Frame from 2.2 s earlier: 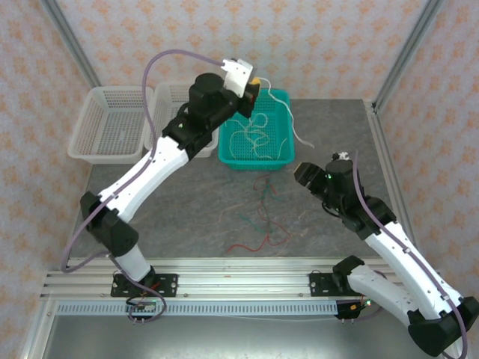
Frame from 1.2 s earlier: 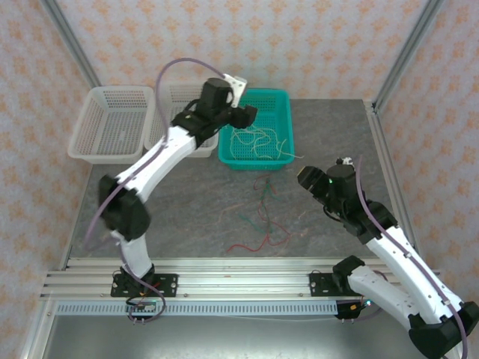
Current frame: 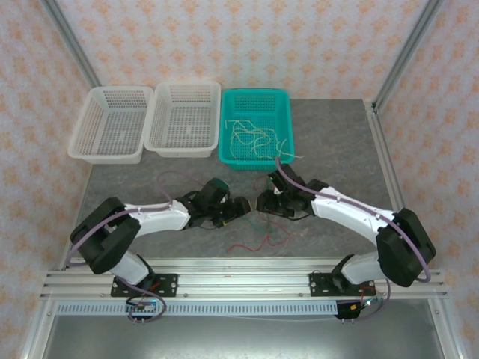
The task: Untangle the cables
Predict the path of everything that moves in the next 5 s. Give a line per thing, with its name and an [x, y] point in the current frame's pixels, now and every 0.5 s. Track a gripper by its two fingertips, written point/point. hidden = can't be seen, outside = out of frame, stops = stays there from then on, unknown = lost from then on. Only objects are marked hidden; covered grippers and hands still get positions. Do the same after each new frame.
green cable: [266, 205] [263, 204] [256, 202] [254, 201] [253, 195] [254, 190] [266, 184] [280, 178] [292, 178] [303, 187] [337, 188]
green cable: [262, 218] [260, 211] [255, 206] [254, 204] [253, 198] [254, 193] [261, 186] [270, 180] [272, 179] [262, 188] [227, 190]
red cable: [271, 217] [274, 221] [266, 222] [265, 223] [261, 215] [256, 203] [260, 191] [268, 179] [268, 176] [258, 185] [227, 184]
red cable: [257, 233] [254, 228] [249, 216] [244, 220] [243, 210] [245, 200] [251, 199] [258, 201] [264, 206] [268, 215] [210, 216]
robot's left gripper: [233, 218]/[249, 210] [248, 204]/[248, 204] [250, 181]/[250, 181] [250, 182]/[250, 182] [236, 180]/[250, 184] [228, 188]/[242, 206] [248, 190]/[253, 197] [245, 187]/[246, 187] [242, 187]/[243, 188] [235, 194]/[236, 194] [229, 193]/[229, 193]
robot's right gripper: [260, 207]/[271, 209] [271, 206]/[275, 207] [279, 182]/[293, 182] [245, 200]/[253, 193] [244, 186]/[245, 186] [241, 167]/[241, 167] [239, 167]/[239, 167] [278, 153]/[279, 153] [319, 167]/[320, 167] [345, 179]/[345, 179] [366, 180]/[366, 180]

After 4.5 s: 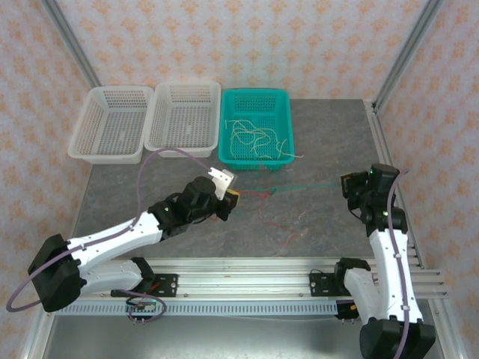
green cable: [303, 187] [337, 188] [335, 163] [309, 121] [238, 92] [187, 108] [190, 128] stops
green cable: [262, 188] [227, 190] [211, 192] [206, 194] [204, 196] [204, 196] [204, 196] [204, 198] [205, 200] [220, 209] [195, 210]
red cable: [258, 185] [227, 184] [215, 183] [214, 181] [214, 179] [214, 179] [214, 179] [215, 180] [216, 181] [223, 183] [212, 183]
red cable: [268, 215] [210, 216] [189, 217] [193, 217] [195, 218] [195, 218] [195, 218] [195, 218] [195, 219] [237, 222] [236, 218]
robot's left gripper: [235, 194]/[236, 194] [228, 193]/[229, 193] [195, 205]/[195, 205] [184, 190]/[204, 191] [151, 162]/[174, 162] [139, 172]/[164, 171] [166, 176]/[188, 177] [193, 186]/[212, 186] [211, 195]/[220, 196] [219, 203]/[219, 203] [191, 205]/[191, 205]
robot's right gripper: [346, 179]/[346, 179] [366, 179]/[366, 180] [394, 166]/[394, 166] [339, 113]/[339, 113] [213, 63]/[214, 63] [182, 96]/[187, 96] [192, 85]/[216, 89] [231, 107]/[261, 108] [249, 156]/[277, 148] [275, 156]/[305, 151] [263, 150]/[292, 149]

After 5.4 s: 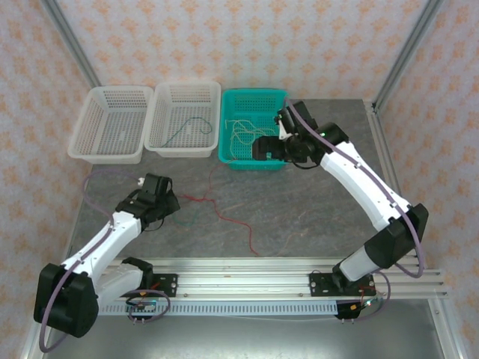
green cable: [180, 211] [197, 212] [197, 212] [197, 212] [195, 212] [191, 215] [192, 215] [192, 217] [190, 191] [200, 166] [202, 162]
red cable: [209, 183] [210, 183] [210, 183] [196, 176] [195, 182] [195, 177] [195, 177] [195, 177] [192, 178] [188, 167] [190, 168]
red cable: [227, 218] [228, 218] [228, 218] [228, 218] [228, 218] [228, 218] [228, 218] [228, 218] [213, 219] [192, 207] [196, 202]
robot's left gripper: [169, 203]/[170, 203] [181, 183]/[198, 180] [206, 176]/[223, 180] [189, 171]/[189, 171] [179, 191]/[189, 188] [162, 177]/[178, 171] [173, 209]/[184, 202] [180, 207]/[180, 207] [167, 180]/[167, 180] [182, 146]/[182, 146] [198, 155]/[198, 155]
robot's right gripper: [258, 153]/[285, 154] [234, 165]/[260, 168] [236, 158]/[261, 161] [239, 156]/[265, 160] [238, 158]/[263, 162] [220, 177]/[246, 174] [209, 199]/[233, 192] [211, 200]/[236, 194] [210, 196]/[235, 190] [216, 195]/[240, 188] [192, 188]/[209, 171]

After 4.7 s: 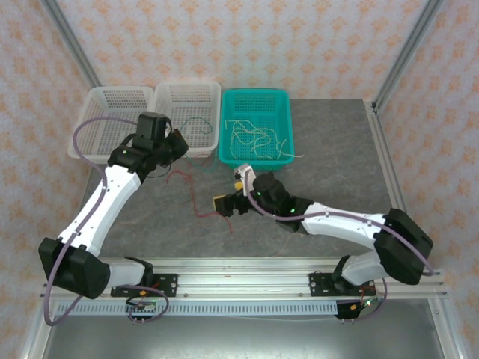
green cable: [201, 162] [202, 162] [204, 160] [195, 146] [193, 120] [194, 121] [192, 120] stops
red cable: [190, 168] [191, 168] [191, 169] [193, 171] [199, 171] [203, 172] [204, 172] [219, 180] [227, 171] [233, 156] [233, 142]
red cable: [196, 202] [196, 202] [196, 202] [197, 202] [205, 206] [216, 209] [219, 209] [220, 209] [222, 209] [222, 209] [225, 208]
robot's left gripper: [183, 145]/[184, 145] [200, 154]/[200, 154] [200, 148]/[200, 148] [193, 143]/[193, 143] [168, 93]/[169, 93] [181, 101]/[186, 99] [152, 92]/[172, 85] [171, 179]/[187, 174] [184, 166]/[205, 168] [213, 163]/[232, 178] [215, 135]/[215, 135]
robot's right gripper: [215, 198]/[235, 186] [186, 187]/[203, 169] [177, 175]/[196, 157] [182, 164]/[182, 164] [207, 189]/[207, 189] [212, 181]/[212, 181] [214, 181]/[214, 181] [222, 182]/[223, 182] [232, 155]/[233, 155] [223, 148]/[223, 148] [235, 154]/[246, 156]

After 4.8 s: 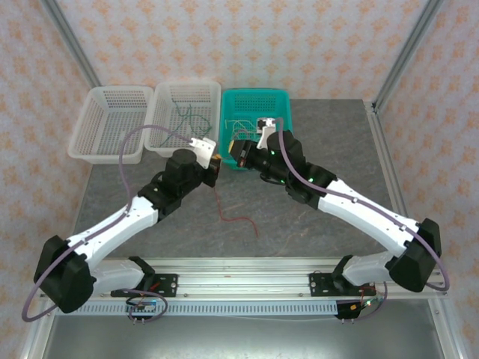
red cable: [237, 147] [228, 135] [213, 126] [174, 129] [136, 133] [112, 134] stops
red cable: [223, 209] [229, 206] [234, 204] [236, 205] [238, 206] [239, 207] [240, 208] [241, 209] [211, 186] [162, 146] [113, 106]
robot's left gripper: [218, 156]/[218, 156] [199, 122]/[199, 122] [167, 97]/[167, 97] [112, 80]/[112, 80] [88, 119]/[101, 110] [134, 122]/[145, 111] [213, 199]/[225, 191] [218, 193]/[228, 189] [220, 192]/[221, 192] [196, 148]/[196, 148] [107, 89]/[107, 89]
robot's right gripper: [231, 145]/[233, 145] [234, 181]/[256, 178] [218, 196]/[237, 188] [232, 193]/[253, 187] [246, 189]/[267, 185] [251, 185]/[274, 182] [258, 179]/[282, 179] [267, 178]/[290, 179] [263, 184]/[286, 180] [241, 201]/[260, 184] [239, 191]/[259, 175]

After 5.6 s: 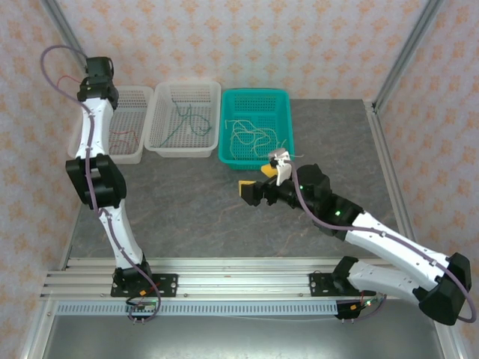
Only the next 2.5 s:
red cable: [103, 109] [118, 123] stops
robot's left gripper: [91, 98]/[91, 98] [99, 106]/[121, 105] [121, 113]/[149, 104] [132, 186]/[160, 178] [138, 171]/[166, 166] [141, 171]/[168, 168]
robot's right gripper: [241, 182]/[262, 169] [234, 176]/[256, 165] [296, 139]/[323, 146] [341, 169]/[366, 182] [334, 168]/[358, 178] [329, 163]/[353, 171]

